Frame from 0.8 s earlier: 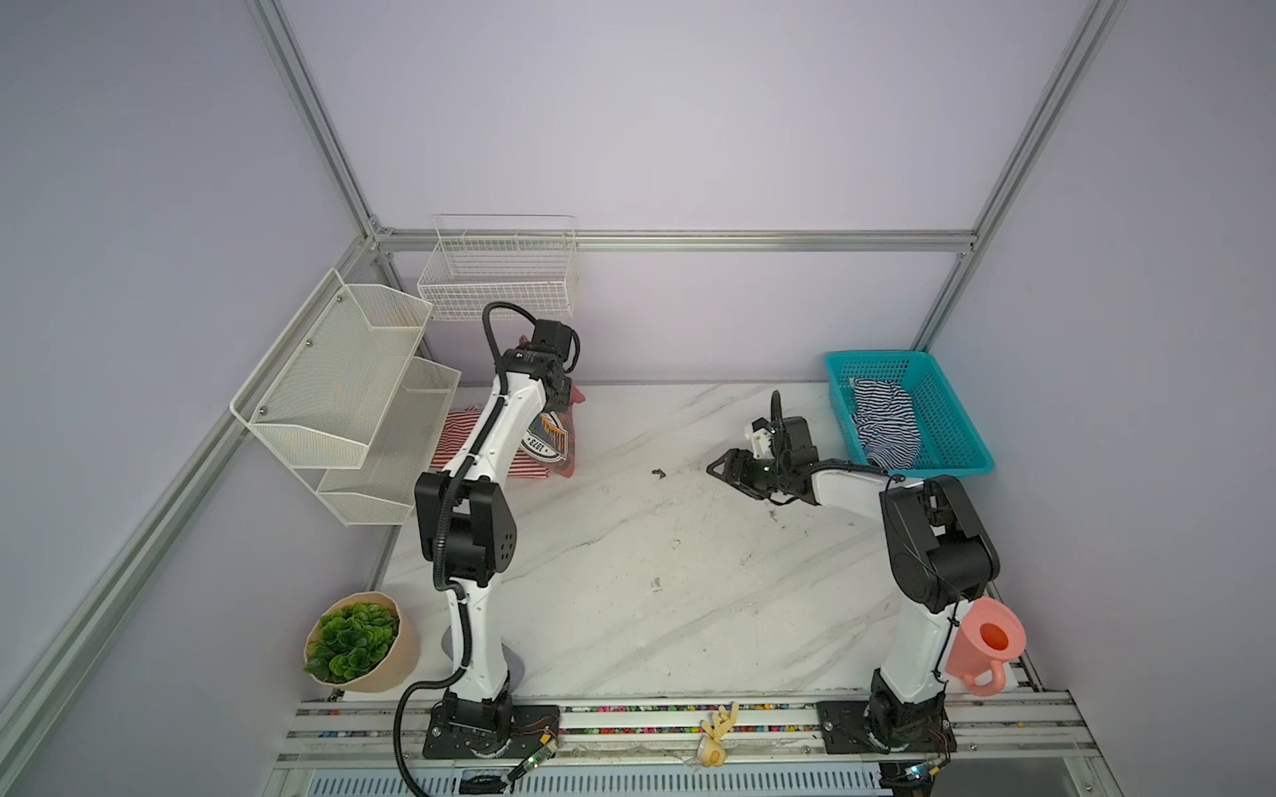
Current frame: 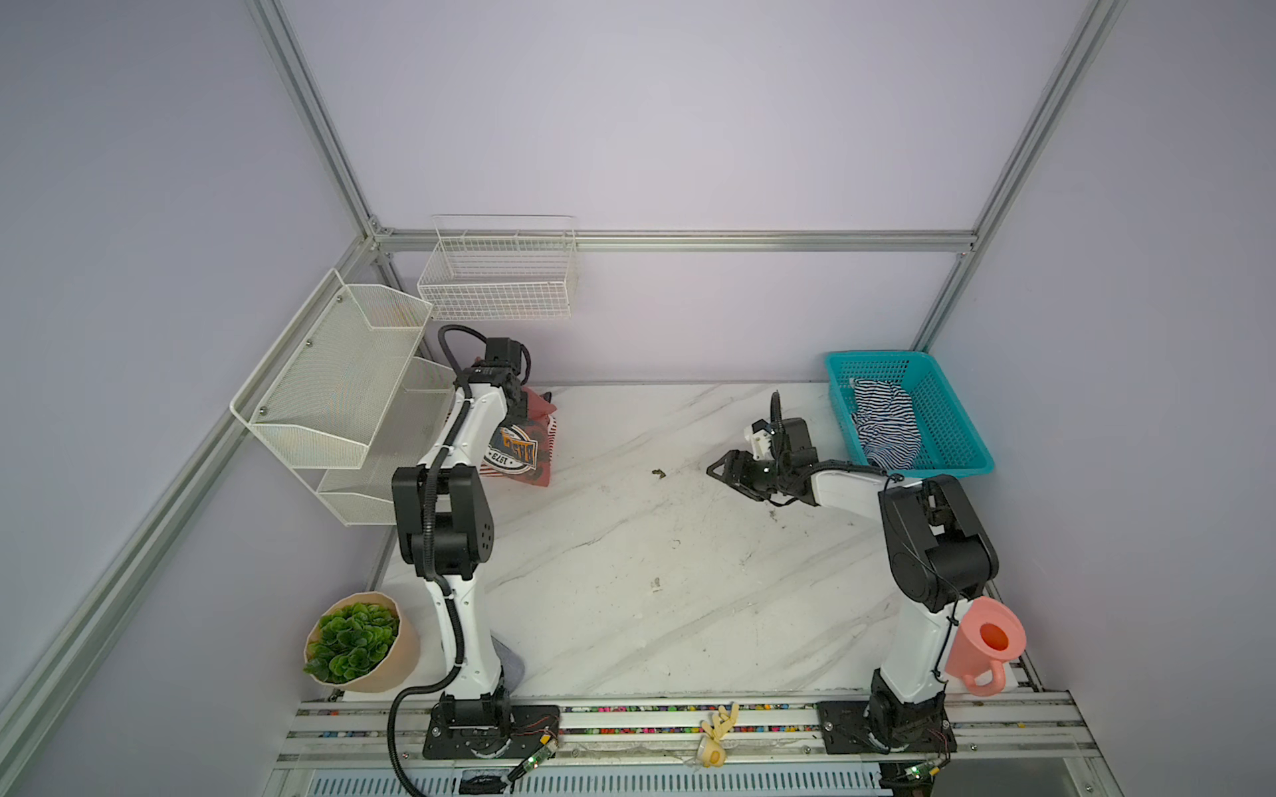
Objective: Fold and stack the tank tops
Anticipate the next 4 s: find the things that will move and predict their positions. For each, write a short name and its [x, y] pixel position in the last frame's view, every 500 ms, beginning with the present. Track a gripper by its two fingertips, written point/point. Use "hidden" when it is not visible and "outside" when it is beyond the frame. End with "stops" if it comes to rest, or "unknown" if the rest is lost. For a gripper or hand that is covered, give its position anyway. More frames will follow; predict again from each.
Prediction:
robot's left gripper: [493, 415]/[499, 415] [459, 420]/[505, 421] [458, 386]/[508, 381] [472, 421]/[516, 414] [477, 418]/[520, 408] [485, 356]/[539, 349] [492, 468]/[546, 467] [480, 497]/[531, 492] [480, 502]/[529, 496]
robot's right gripper: [708, 471]/[727, 482] [704, 474]/[723, 485] [698, 476]/[717, 486] [695, 482]/[715, 493] [697, 478]/[717, 489] [722, 440]/[747, 451] [810, 435]/[857, 444] [811, 463]/[855, 468] [808, 458]/[852, 460]

